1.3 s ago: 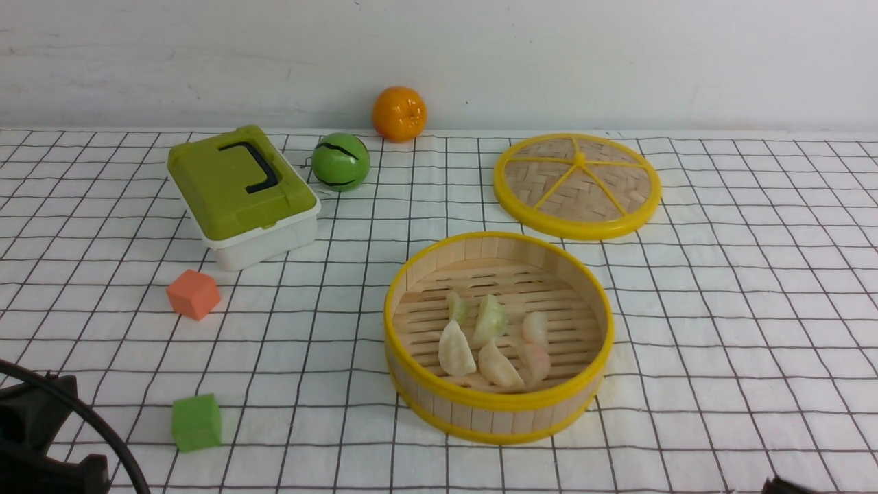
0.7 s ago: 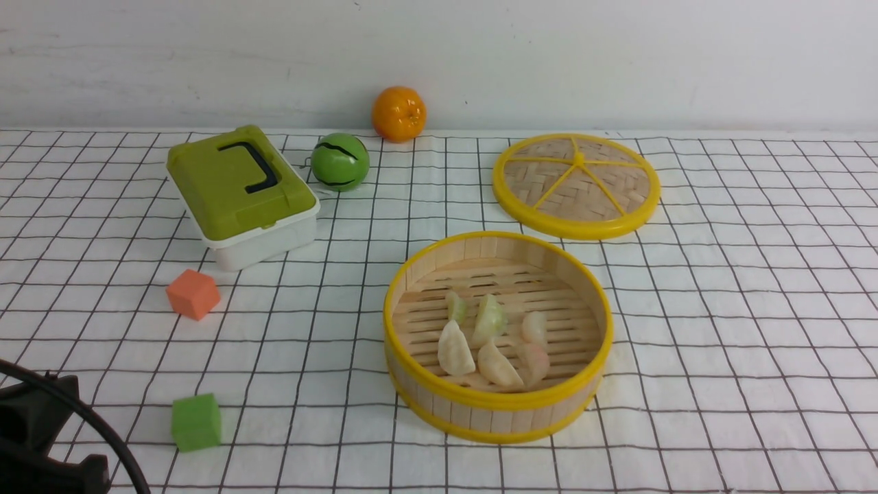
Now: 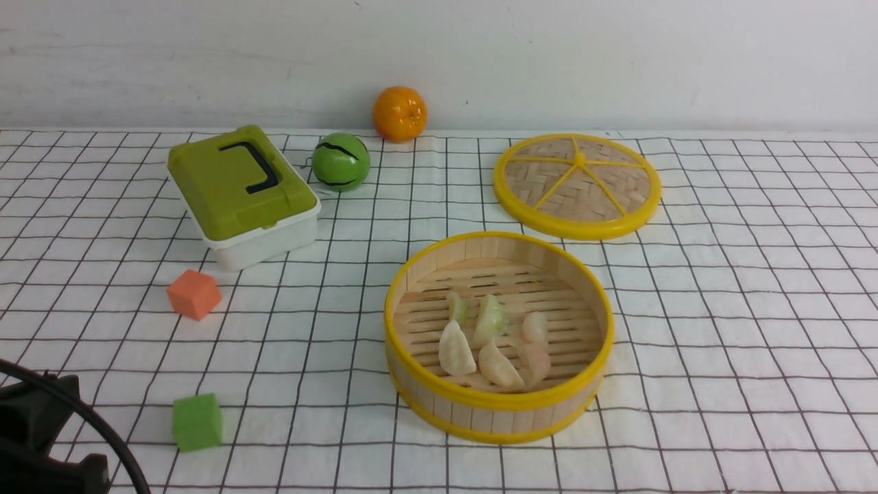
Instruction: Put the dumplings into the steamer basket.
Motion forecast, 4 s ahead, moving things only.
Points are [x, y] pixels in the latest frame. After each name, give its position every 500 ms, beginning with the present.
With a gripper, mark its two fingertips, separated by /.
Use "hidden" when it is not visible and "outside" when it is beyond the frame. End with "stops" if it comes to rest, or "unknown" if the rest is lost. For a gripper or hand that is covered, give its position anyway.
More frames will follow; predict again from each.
robot's left gripper: [66, 387]/[80, 388] [65, 386]/[81, 388] [31, 411]/[49, 413] outside outside outside stops

